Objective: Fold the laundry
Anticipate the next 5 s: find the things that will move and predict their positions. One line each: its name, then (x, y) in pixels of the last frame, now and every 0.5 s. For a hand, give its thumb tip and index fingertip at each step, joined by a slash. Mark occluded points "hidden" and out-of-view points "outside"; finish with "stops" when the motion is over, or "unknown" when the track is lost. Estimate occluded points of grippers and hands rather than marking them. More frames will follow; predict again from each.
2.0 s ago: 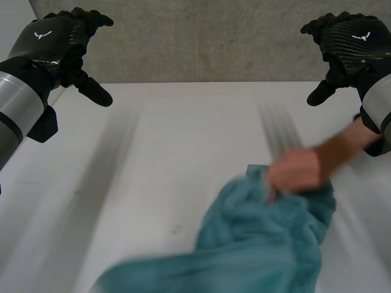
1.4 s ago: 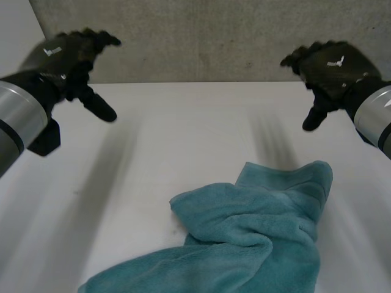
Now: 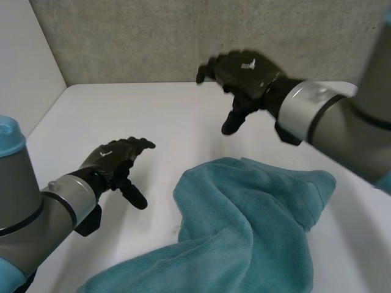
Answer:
teal towel: (238, 235) (238, 235) (237, 234) (231, 221) (214, 188) (201, 163) (201, 170) (203, 173) (206, 167) (208, 154) (210, 142)
left robot hand: (144, 206)/(154, 146) (138, 204)/(147, 143) (132, 202)/(141, 139) (134, 188)/(140, 132) (146, 155)/(147, 120) (154, 133)/(152, 116) (144, 159)/(148, 146) (135, 182)/(143, 169) (131, 176)/(139, 163) (128, 151)/(136, 139) (126, 127)/(134, 115)
right robot hand: (226, 131)/(199, 81) (224, 144)/(204, 109) (222, 157)/(208, 136) (229, 145)/(220, 131) (251, 94)/(242, 77) (271, 74)/(257, 50) (281, 177)/(242, 132) (270, 189)/(241, 156) (273, 154)/(258, 136) (294, 127)/(281, 111) (315, 101)/(304, 86)

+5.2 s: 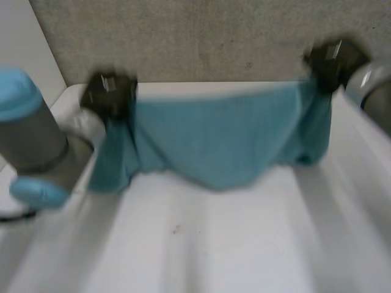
teal towel: (211, 137) (194, 67) (186, 144) (182, 144) (181, 152) (197, 154) (190, 47) (191, 102) (197, 154) (205, 154) (205, 153)
left robot hand: (125, 117)/(133, 105) outside (100, 178)/(106, 164) (79, 182)/(84, 166) (52, 169)/(58, 155) (56, 172)/(64, 159) outside (81, 128)/(87, 114) (89, 169)/(95, 155) (86, 167)/(92, 153) (83, 164)/(89, 149)
right robot hand: (324, 90)/(313, 76) outside (297, 164)/(288, 145) (304, 157)/(298, 140) (319, 159)/(311, 144) (343, 164)/(332, 150) outside (308, 131)/(294, 98) (312, 172)/(295, 138) (322, 183)/(304, 150) (309, 206)/(299, 174)

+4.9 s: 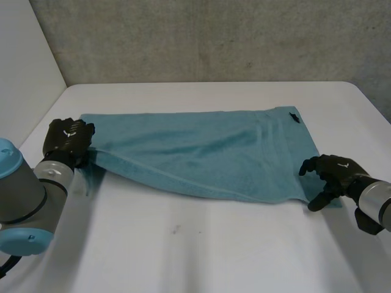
teal towel: (206, 153) (204, 151) (197, 153) (195, 151) (211, 145) (211, 156) (209, 139) (211, 133) (219, 143) (226, 153) (231, 159)
left robot hand: (83, 164)/(89, 150) (82, 163)/(88, 148) (77, 174)/(83, 158) (68, 182)/(75, 165) (34, 157)/(44, 140) (62, 141)/(73, 126) (81, 144)/(90, 128) (96, 143)/(105, 123) (105, 138)/(116, 110) (114, 132)/(128, 97) (118, 137)/(133, 90)
right robot hand: (312, 208)/(301, 173) (297, 198)/(293, 175) (306, 180)/(303, 167) (316, 179)/(313, 168) (360, 164)/(350, 151) (349, 136)/(339, 122) (335, 145)/(326, 130) (326, 148)/(318, 131) (325, 143)/(317, 123) (324, 138)/(316, 115) (344, 148)/(334, 115)

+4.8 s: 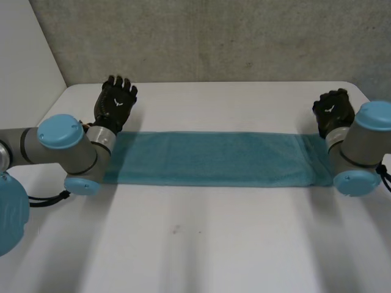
teal towel: (231, 159) (231, 159) (236, 160) (240, 160) (258, 165) (228, 165) (219, 167) (222, 167) (215, 165) (201, 166) (202, 169)
left robot hand: (120, 129)/(134, 89) (114, 149)/(131, 93) (119, 163)/(134, 106) (124, 178)/(136, 119) (123, 176)/(133, 116) (111, 170)/(119, 109) (137, 164)/(151, 103) (148, 164)/(161, 105) (140, 163)/(150, 103) (145, 156)/(153, 95) (175, 152)/(183, 93)
right robot hand: (323, 136)/(315, 110) (374, 168)/(362, 124) (381, 170)/(374, 139) (387, 172)/(386, 155) (361, 129)/(357, 114) (199, 169)/(178, 147) (239, 158)/(223, 112) (285, 166)/(277, 136) (259, 178)/(249, 160) (203, 163)/(186, 127) (221, 140)/(210, 84)

